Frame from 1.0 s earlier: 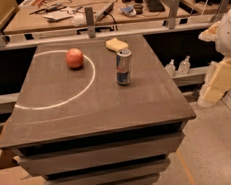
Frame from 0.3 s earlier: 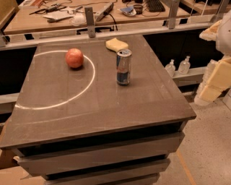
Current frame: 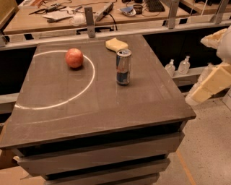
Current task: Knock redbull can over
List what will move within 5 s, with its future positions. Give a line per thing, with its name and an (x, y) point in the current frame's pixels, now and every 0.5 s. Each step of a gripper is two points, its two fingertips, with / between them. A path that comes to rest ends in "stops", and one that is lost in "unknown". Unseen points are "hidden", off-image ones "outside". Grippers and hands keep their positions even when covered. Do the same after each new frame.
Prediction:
blue and silver Red Bull can: (123, 67) (123, 67) (123, 67) (123, 67) (123, 67) (123, 67) (123, 67) (123, 68) (121, 69) (120, 63) (118, 62)
robot gripper with yellow fingers: (189, 101)/(202, 41) (170, 94)/(192, 44) (148, 89)/(176, 52) (145, 90)/(176, 55) (138, 87)/(166, 54) (130, 84)/(154, 54) (121, 83)/(144, 54) (114, 79)/(132, 54) (110, 69)/(119, 57) (109, 65)/(117, 52) (108, 66)/(114, 51)

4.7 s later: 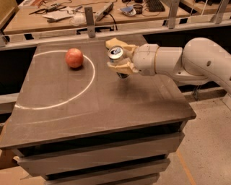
blue and silver Red Bull can: (119, 61) (118, 62) (116, 65) (114, 70) (113, 73) (112, 74) (111, 76) (109, 78) (107, 80) (96, 77) (92, 76)
robot gripper with yellow fingers: (109, 65)/(115, 50) (107, 67)/(113, 52) (107, 72)/(109, 56) (106, 78)/(105, 61) (107, 82)/(102, 64) (107, 84)/(101, 67) (108, 86)/(99, 70) (115, 92)/(97, 64) (122, 98)/(94, 58) (124, 101)/(93, 53) (119, 99)/(98, 46)

